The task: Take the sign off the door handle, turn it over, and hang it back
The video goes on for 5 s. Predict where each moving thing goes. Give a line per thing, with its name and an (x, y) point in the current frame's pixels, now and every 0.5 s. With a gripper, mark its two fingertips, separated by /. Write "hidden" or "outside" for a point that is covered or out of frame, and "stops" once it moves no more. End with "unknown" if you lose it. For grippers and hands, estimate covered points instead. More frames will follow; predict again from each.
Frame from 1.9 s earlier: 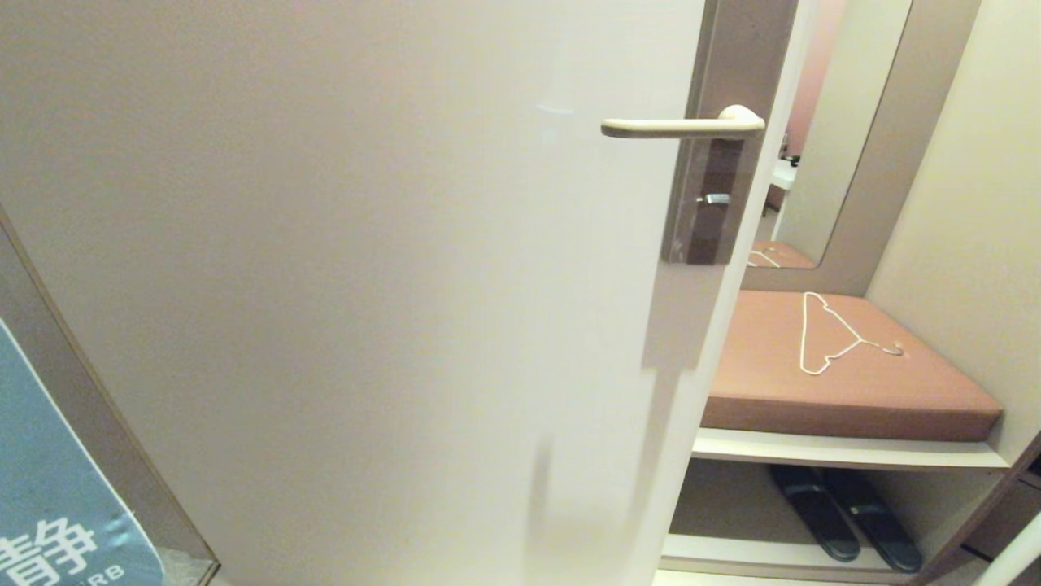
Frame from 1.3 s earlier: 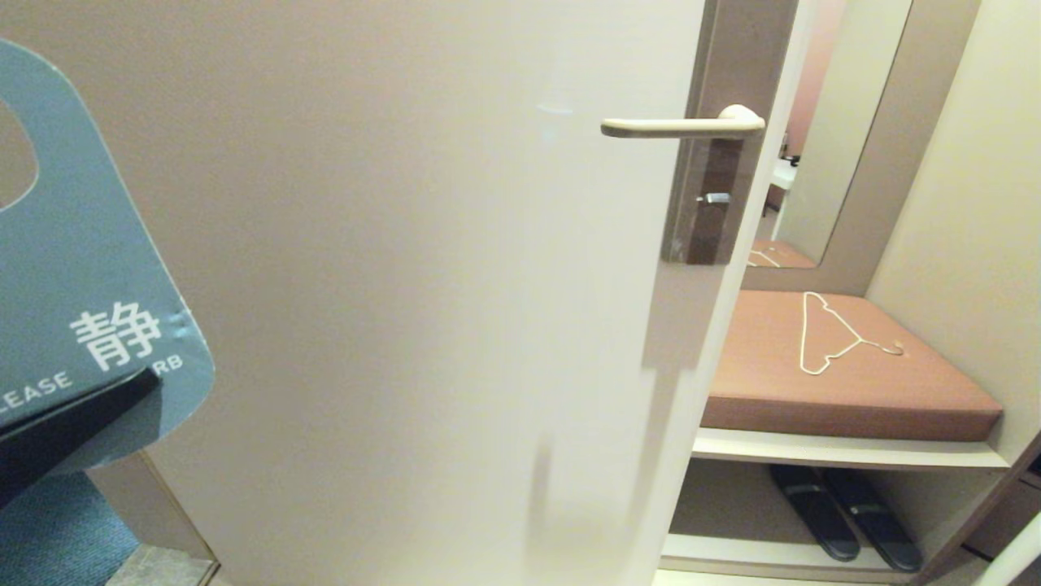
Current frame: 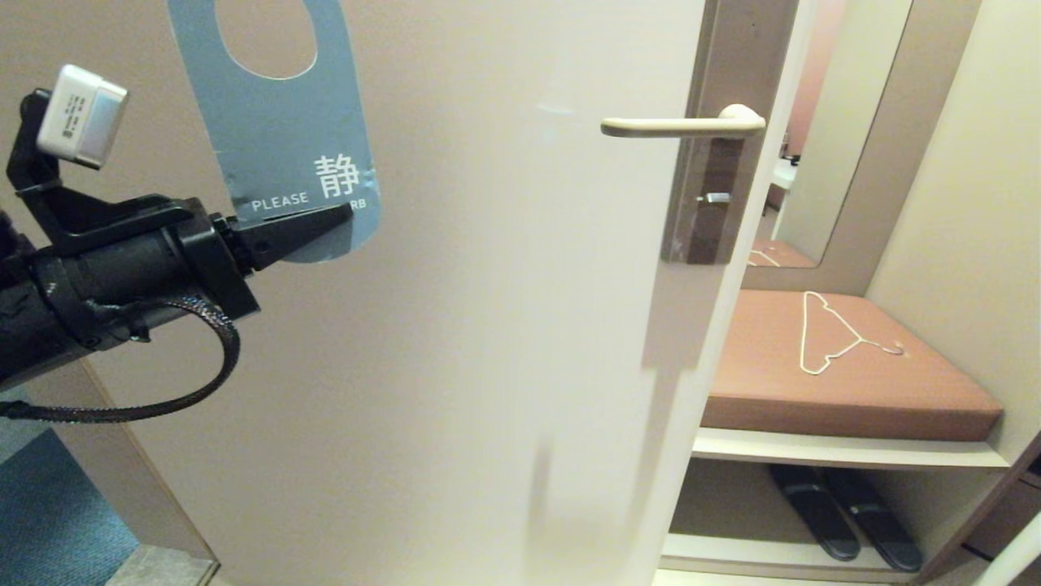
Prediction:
blue and white door hanger sign: (280, 106) (381, 116) (452, 105) (501, 110) (526, 127) (542, 140) (557, 152) (571, 164) (583, 165) (602, 161) (596, 164)
robot's left gripper: (345, 217)/(347, 218) (427, 219)/(429, 220) (480, 207)/(482, 208) (526, 205)/(528, 205) (542, 211)/(544, 211) (554, 220)/(555, 220) (561, 227)/(563, 228) (578, 235)/(580, 236) (588, 234)/(589, 235) (603, 234)/(605, 235) (590, 234)/(592, 235)

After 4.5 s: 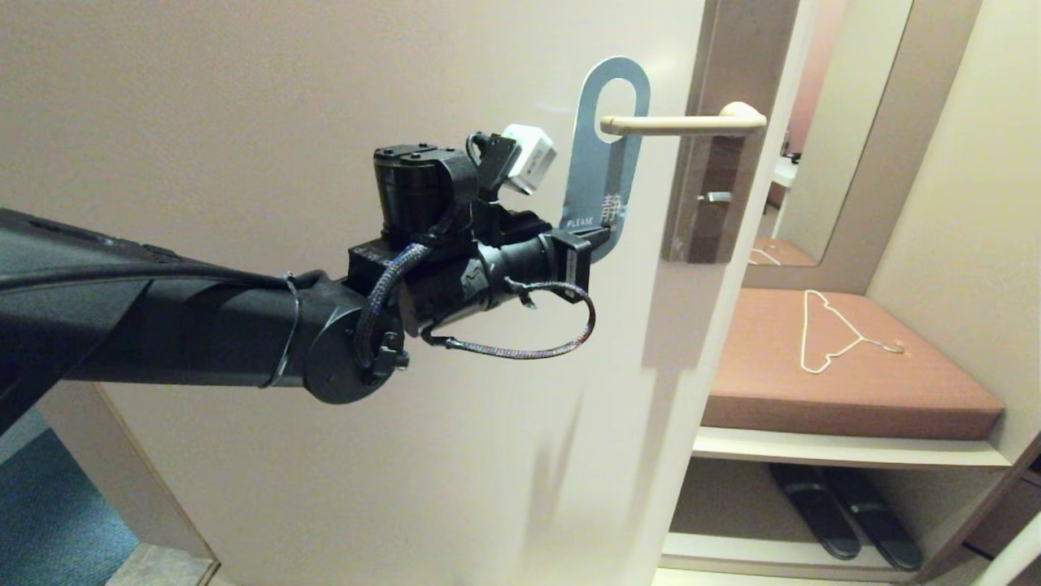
blue and white door hanger sign: (603, 161) (596, 164) (611, 166) (624, 170) (631, 176) (640, 187) (647, 197) stops
robot's left gripper: (602, 234)/(604, 235) (589, 233)/(592, 234) (599, 235)/(602, 236) (617, 245)/(619, 246) (619, 249)/(622, 250) (624, 253)/(638, 259) (611, 242)/(679, 270) (577, 224)/(665, 257) (544, 207)/(608, 229) (580, 218)/(582, 218) (602, 229)/(603, 230)

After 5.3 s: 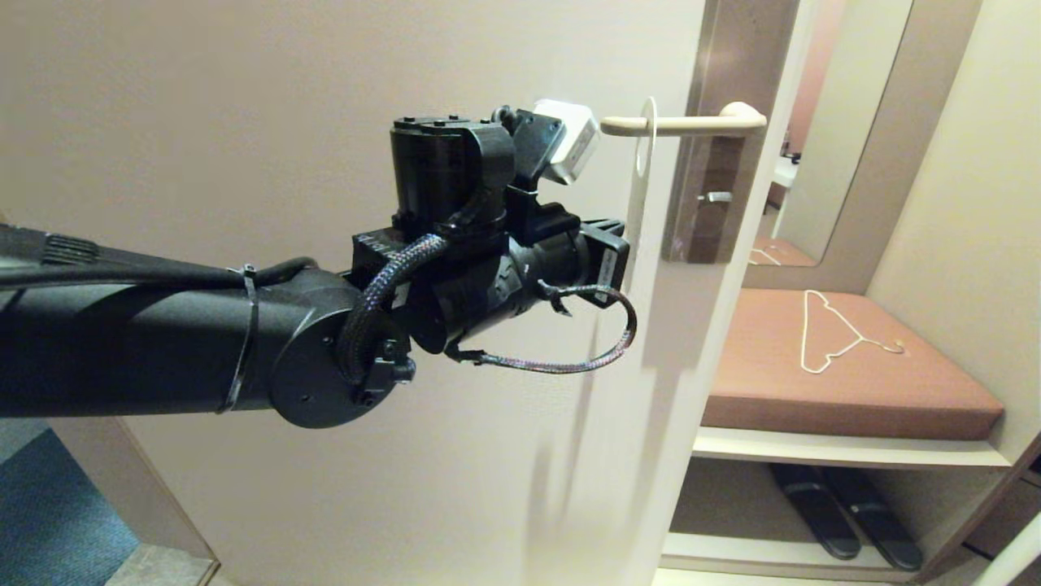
robot's left gripper: (615, 229)/(617, 230) (641, 227)/(643, 228) (662, 235)/(664, 236) (669, 236)/(671, 236) (635, 223)/(637, 224) (506, 246)/(508, 247) (340, 274)/(342, 274) (201, 400)/(203, 401) (114, 557)/(116, 558) outside outside

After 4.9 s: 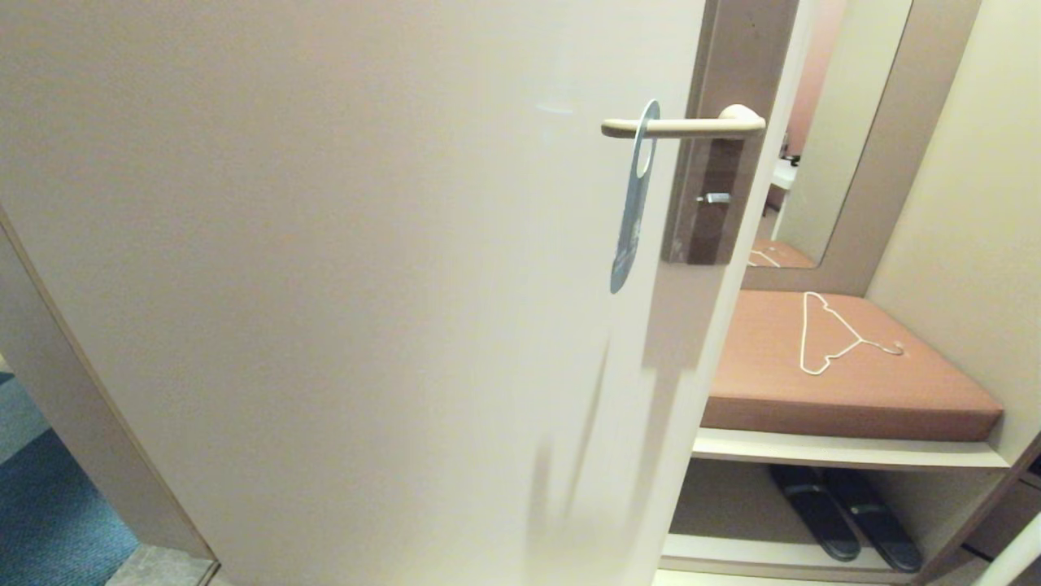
robot's right gripper: outside outside outside outside outside outside outside (1035, 19)/(1035, 19) (769, 100)/(770, 100) (613, 182)/(614, 181) (597, 224)/(598, 224)

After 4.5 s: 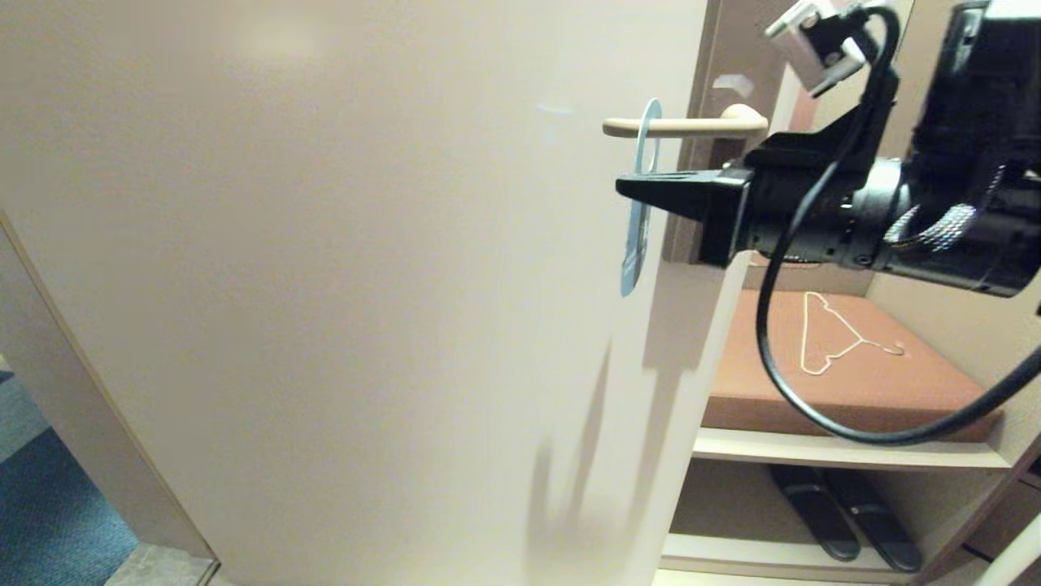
blue and white door hanger sign: (641, 197) (652, 195) (663, 193) (681, 191) (736, 191) stops
robot's right gripper: (619, 176)/(621, 175) (595, 224)/(596, 224) (630, 217)/(632, 217) (681, 201)/(683, 200) (719, 198)/(721, 198) (751, 191)/(753, 191) (765, 202)/(767, 201) (801, 215)/(803, 215) (888, 242)/(890, 242) (975, 340)/(977, 340) (1034, 504)/(1036, 503)

